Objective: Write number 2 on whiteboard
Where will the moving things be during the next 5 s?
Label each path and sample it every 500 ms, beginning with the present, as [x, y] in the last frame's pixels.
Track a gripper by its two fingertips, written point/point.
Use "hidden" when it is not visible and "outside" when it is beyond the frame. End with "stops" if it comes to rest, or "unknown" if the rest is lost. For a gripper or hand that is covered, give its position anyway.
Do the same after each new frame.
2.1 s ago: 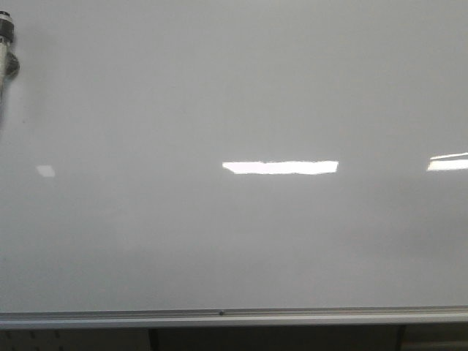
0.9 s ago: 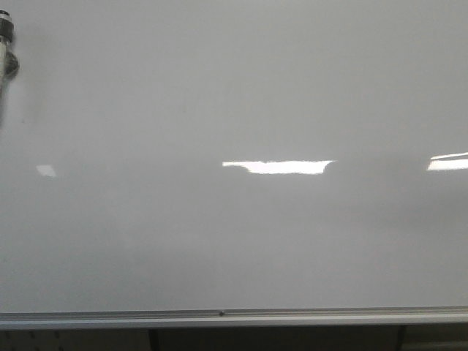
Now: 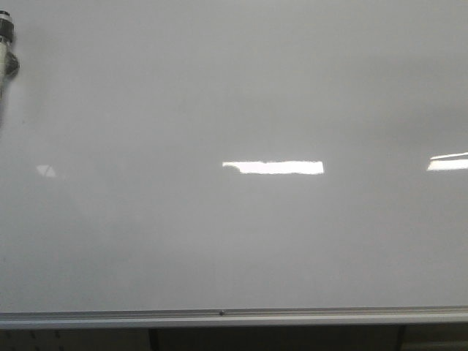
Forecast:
black-tipped marker with taped magnet: [4, 62] [4, 62] [4, 62] [4, 62] [4, 62] [4, 63] [3, 59] [2, 13] [25, 22] [82, 29] [109, 18]
robot's left gripper: outside outside outside outside outside outside/[14, 88] [6, 90]/[22, 89] outside outside [87, 61]/[84, 65] [115, 39]/[112, 43]

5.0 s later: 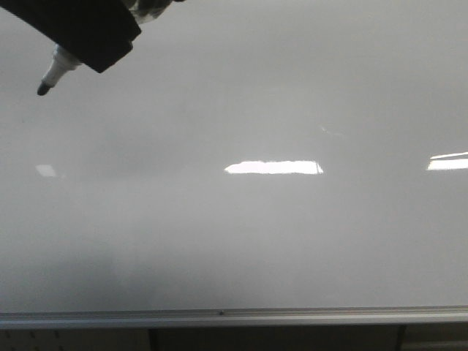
black-tipped marker with taped magnet: [110, 18] [105, 20] [149, 20] [354, 24] [449, 57] hidden [451, 27] [422, 39] [404, 63] [386, 87] [430, 66]
robot's left gripper: [115, 39]/[112, 43] [110, 42]/[107, 47] [97, 10]/[88, 21] outside outside outside outside outside outside outside outside
robot's right gripper: outside outside outside outside outside outside outside outside [440, 21]/[460, 15] [406, 59]/[424, 54] [467, 49]/outside

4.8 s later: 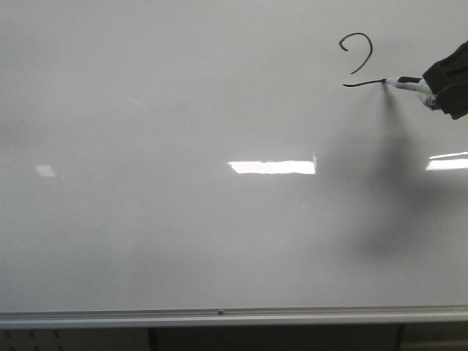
black-tipped marker with taped magnet: [424, 87] [440, 25] [366, 23] [363, 25] [336, 30] [159, 22] [12, 17] [6, 67] [11, 128] stops
robot's left gripper: outside outside outside [300, 53]/[323, 84] [319, 58]/[325, 67] [90, 22]/[97, 28] outside outside/[10, 111] outside/[15, 124] outside outside
robot's right gripper: [456, 65]/outside outside outside outside outside outside outside outside outside outside outside

